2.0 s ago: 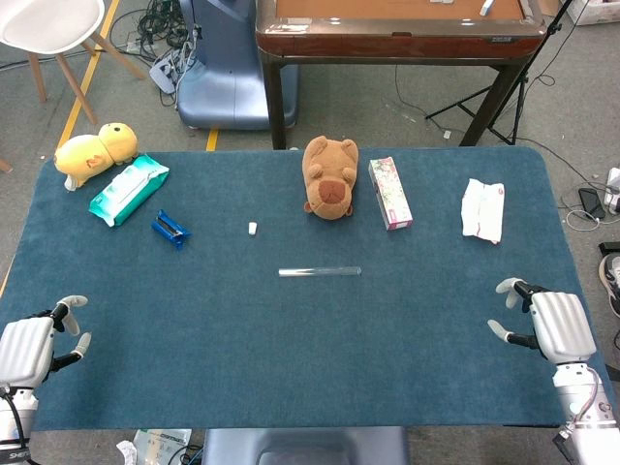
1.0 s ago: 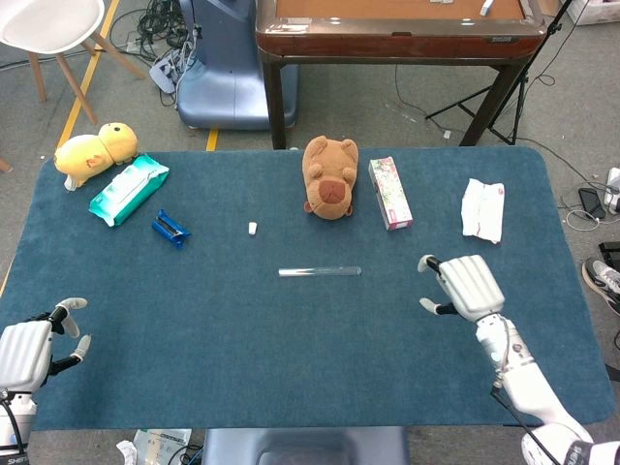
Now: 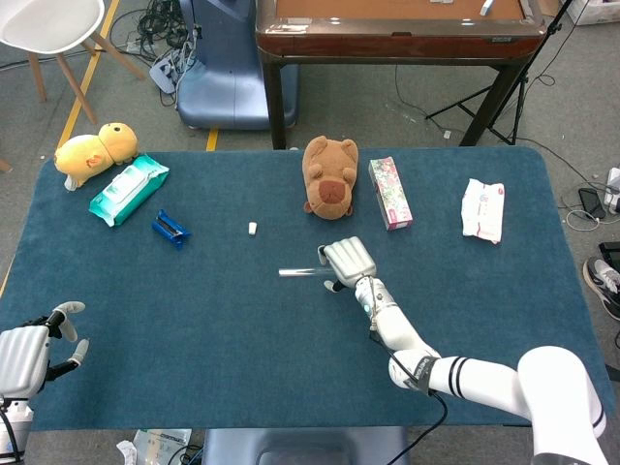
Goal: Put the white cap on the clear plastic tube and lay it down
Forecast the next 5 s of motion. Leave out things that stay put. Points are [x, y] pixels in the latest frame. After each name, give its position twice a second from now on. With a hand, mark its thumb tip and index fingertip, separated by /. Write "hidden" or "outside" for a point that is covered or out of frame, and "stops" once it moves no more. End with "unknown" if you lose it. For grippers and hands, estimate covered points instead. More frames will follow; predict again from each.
clear plastic tube: [320, 271] [320, 271] [320, 271] [319, 271] [317, 270] [342, 258] [394, 256] [409, 267] stops
left robot hand: [86, 340]/[83, 306] [83, 341]/[80, 308] [81, 342]/[78, 309] [79, 344]/[76, 310] [78, 337]/[75, 303] [101, 304]/[102, 272] [170, 279]/[181, 257] [222, 264]/[240, 247] [235, 251]/[252, 230] [241, 242]/[255, 221] [244, 239]/[256, 219]
right robot hand: [325, 283]/[323, 264] [320, 280]/[318, 264] [316, 278]/[315, 264] [313, 276]/[313, 264] [312, 275]/[312, 264] [336, 263]/[339, 250] [385, 261]/[391, 246] [399, 272]/[405, 258] [393, 276]/[399, 263] [396, 277]/[402, 264] [399, 277]/[404, 264]

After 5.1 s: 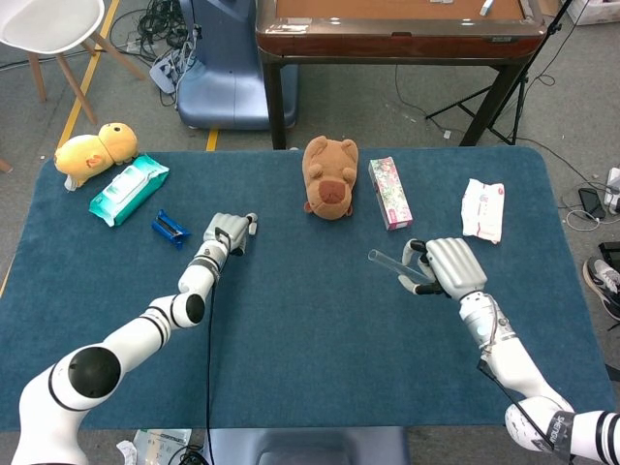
clear plastic tube: [408, 271] [409, 271] [409, 273] [408, 274] [411, 273] [413, 272] [416, 271] stops
right robot hand: [399, 277]/[405, 264] [401, 276]/[407, 264] [400, 277]/[406, 265] [400, 279]/[406, 265] [403, 278]/[409, 265] [406, 276]/[412, 264] [407, 276]/[414, 263] stops

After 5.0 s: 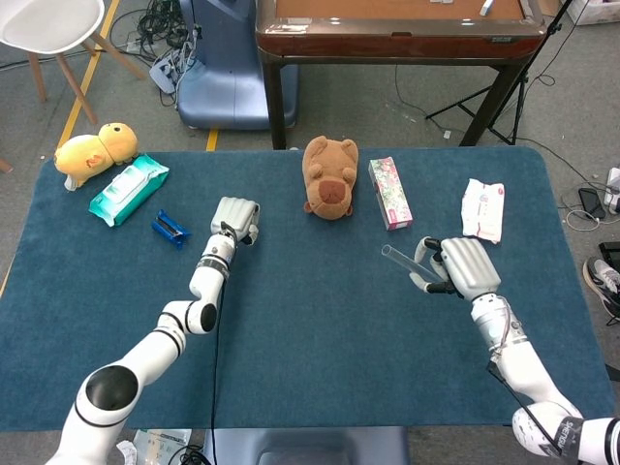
clear plastic tube: [419, 269] [386, 269] [338, 275] [306, 275] [286, 272] [276, 271] [273, 272] [273, 273] [272, 273] [270, 273] [292, 274]
small white cap: [252, 229] [248, 232] [204, 232] [196, 237] [202, 241] [220, 250] [233, 256] [238, 258] [236, 261] [228, 264] [249, 269]
left robot hand: [255, 233]/[256, 222] [250, 236]/[250, 225] [207, 237]/[206, 226] [197, 242]/[196, 230] [202, 247]/[202, 234] [220, 255]/[221, 243] [233, 261]/[234, 248] [237, 264]/[239, 250] [237, 266]/[243, 244] [234, 268]/[251, 223] [214, 264]/[226, 210]
right robot hand: [411, 274]/[418, 262] [376, 274]/[382, 261] [329, 279]/[334, 266] [297, 278]/[301, 265] [278, 276]/[282, 264] [269, 276]/[273, 263] [266, 278]/[270, 265] [266, 279]/[270, 266] [266, 279]/[270, 267] [268, 280]/[272, 267] [288, 280]/[292, 268]

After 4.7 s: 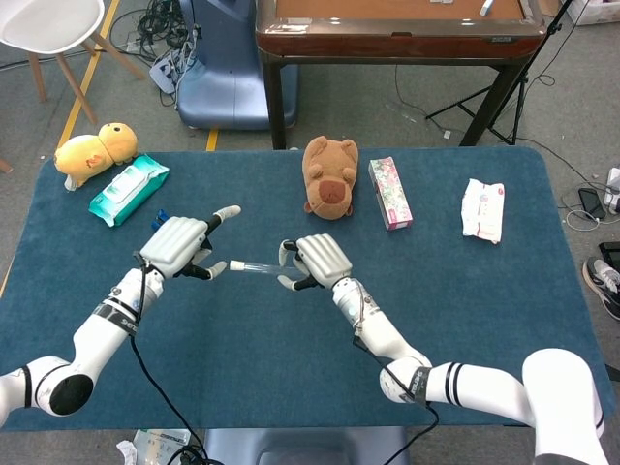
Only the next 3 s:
clear plastic tube: [281, 270] [300, 276] [308, 282] [303, 286] stops
small white cap: [237, 265] [257, 272] [266, 279] [262, 284] stops
left robot hand: [225, 264]/[239, 209] [207, 264]/[217, 210] [196, 265]/[205, 211] [196, 267]/[205, 214] [189, 266]/[197, 215] [155, 265]/[158, 218] [107, 285]/[102, 240]
right robot hand: [278, 277]/[282, 265] [295, 281]/[298, 270] [302, 287]/[304, 275] [297, 294]/[297, 278] [301, 291]/[296, 265] [347, 266]/[345, 238] [433, 272]/[436, 247]

